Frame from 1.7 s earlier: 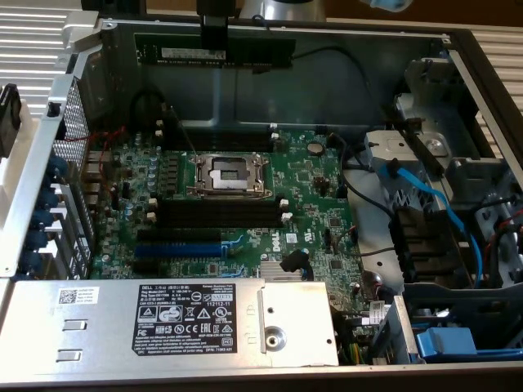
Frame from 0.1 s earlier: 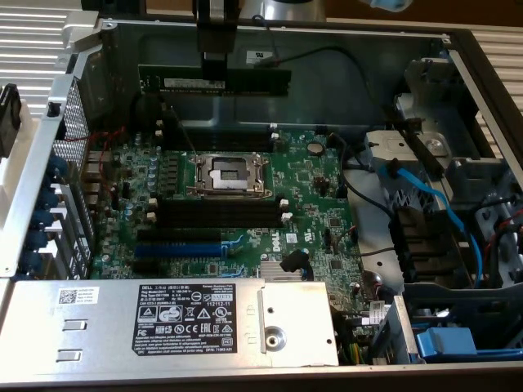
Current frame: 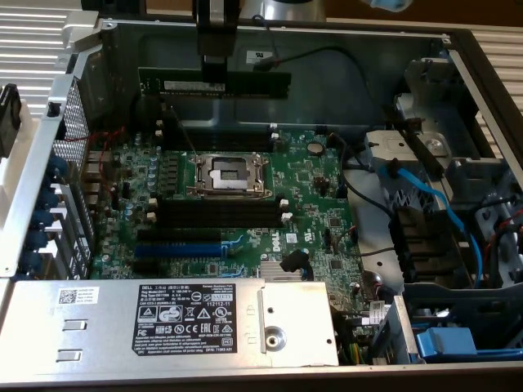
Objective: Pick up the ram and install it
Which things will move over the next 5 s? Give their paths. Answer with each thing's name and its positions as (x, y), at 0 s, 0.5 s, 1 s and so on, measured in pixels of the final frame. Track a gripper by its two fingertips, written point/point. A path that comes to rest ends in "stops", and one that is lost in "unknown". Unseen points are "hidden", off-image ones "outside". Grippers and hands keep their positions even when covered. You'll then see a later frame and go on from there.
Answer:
green RAM stick: (215, 83) (220, 94) (224, 100) (226, 102) (227, 109) (228, 116) (228, 124) (228, 133) (227, 143) (227, 149) (227, 156)
gripper: (212, 81)/(212, 82) (214, 93)/(214, 94) (223, 98)/(223, 99) (224, 100)/(224, 102) (225, 107)/(225, 108) (225, 115)/(225, 116) (225, 123)/(225, 124) (225, 132)/(225, 133) (225, 143)/(225, 144) (225, 150)/(225, 152) (224, 155)/(224, 156)

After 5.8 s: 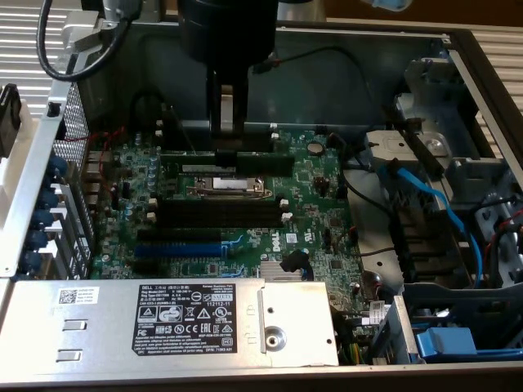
green RAM stick: (227, 166) (225, 171) (224, 176) (222, 182) (221, 186) (221, 188) (221, 191) (221, 193) (221, 195) stops
gripper: (225, 166)/(225, 168) (225, 173)/(225, 174) (225, 179)/(225, 180) (221, 184)/(221, 185) (219, 187)/(219, 188) (219, 189)/(219, 191) (219, 192)/(219, 193) (219, 196)/(219, 198) (218, 200)/(218, 202) stops

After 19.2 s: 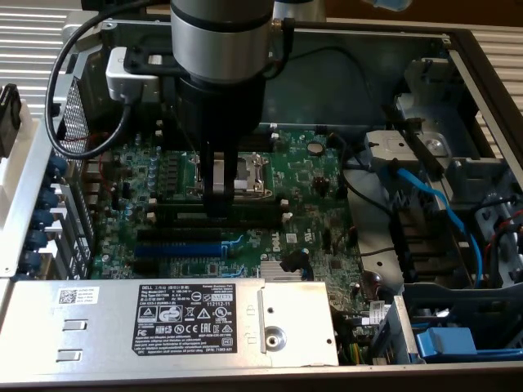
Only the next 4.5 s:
gripper: (216, 211)/(216, 223) (216, 210)/(216, 221) (216, 205)/(216, 216) (216, 202)/(216, 214) (216, 202)/(216, 214) (216, 202)/(216, 214) (216, 206)/(216, 210) (216, 208)/(216, 208) (216, 208)/(216, 208) (223, 208)/(223, 208)

